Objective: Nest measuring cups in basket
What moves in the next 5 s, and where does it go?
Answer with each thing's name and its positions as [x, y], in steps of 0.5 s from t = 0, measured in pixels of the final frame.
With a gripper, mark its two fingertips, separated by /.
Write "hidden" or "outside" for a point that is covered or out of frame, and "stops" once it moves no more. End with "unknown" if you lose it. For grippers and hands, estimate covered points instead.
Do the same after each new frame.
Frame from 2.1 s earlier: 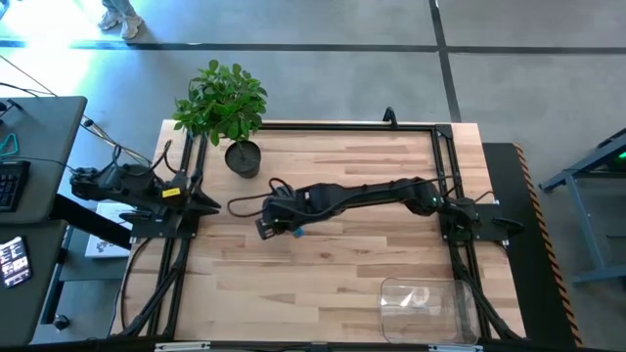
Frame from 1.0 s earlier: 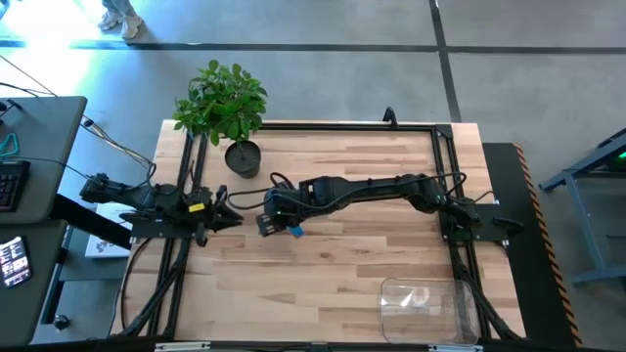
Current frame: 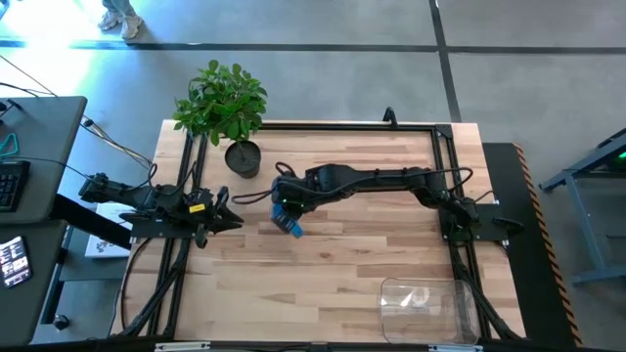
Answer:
robot's right gripper: [288, 210]/[292, 205] [291, 201]/[295, 197] [292, 208]/[296, 202] [287, 223]/[298, 209] [281, 228]/[296, 211] [282, 232]/[298, 217] [287, 229]/[299, 218] [290, 228]/[297, 223] [291, 230]/[296, 225] [284, 234]/[290, 230] [287, 234]/[292, 230]

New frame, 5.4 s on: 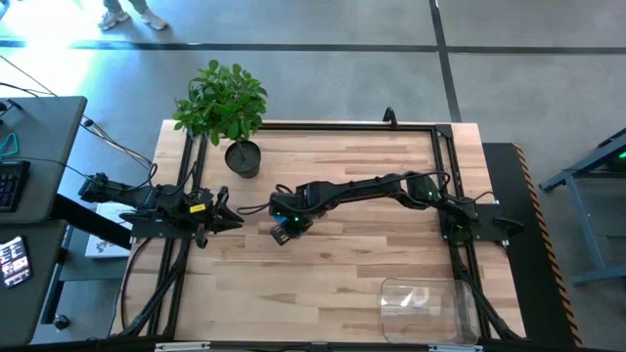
nested measuring cups with blue top: [286, 217] [286, 217] [284, 215] [281, 209] [282, 197] [296, 191] [331, 197] [373, 221] [402, 252] [414, 282] [409, 295]
robot's right gripper: [290, 234]/[294, 232] [291, 233]/[293, 232] [289, 233]/[290, 232] [283, 231]/[284, 230] [281, 219]/[282, 218] [291, 212]/[292, 211] [328, 220]/[330, 219] [377, 242]/[378, 241] [407, 275]/[407, 273] [418, 310]/[418, 308] [418, 336]/[418, 335]

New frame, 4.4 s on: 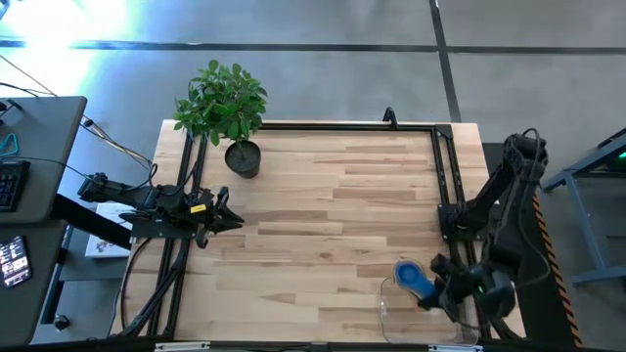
nested measuring cups with blue top: [415, 280] [410, 292] [405, 305] [403, 307] [402, 306] [402, 306] [404, 307] [405, 307] [409, 303] stops
robot's right gripper: [418, 302]/[418, 301] [419, 334]/[420, 332] [412, 329]/[413, 327] [407, 333]/[408, 332] [408, 333]/[409, 330] [410, 336]/[414, 329] [412, 334]/[417, 326] [416, 322]/[424, 315] [423, 311]/[431, 303] [425, 310]/[433, 301] [434, 285]/[444, 272]

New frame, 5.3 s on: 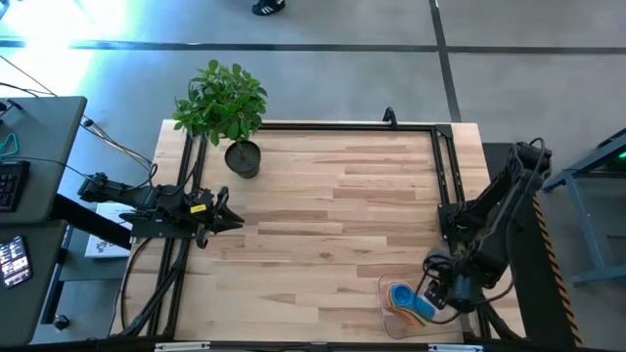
robot's right gripper: [432, 290]/[440, 279] [428, 293]/[432, 289] [425, 302]/[426, 301] [420, 309]/[420, 309] [418, 312]/[418, 312] [404, 294]/[404, 294] [380, 263]/[380, 263] [373, 233]/[373, 233] [374, 228]/[374, 228] [382, 222]/[382, 222] [381, 216]/[381, 216]

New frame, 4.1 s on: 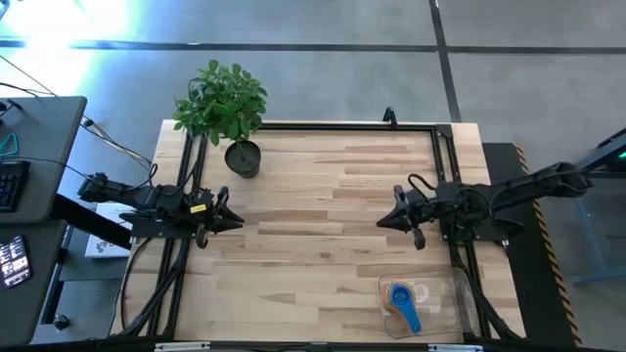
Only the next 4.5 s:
robot's right gripper: [376, 225]/[376, 225] [384, 223]/[384, 223] [381, 213]/[381, 213] stops

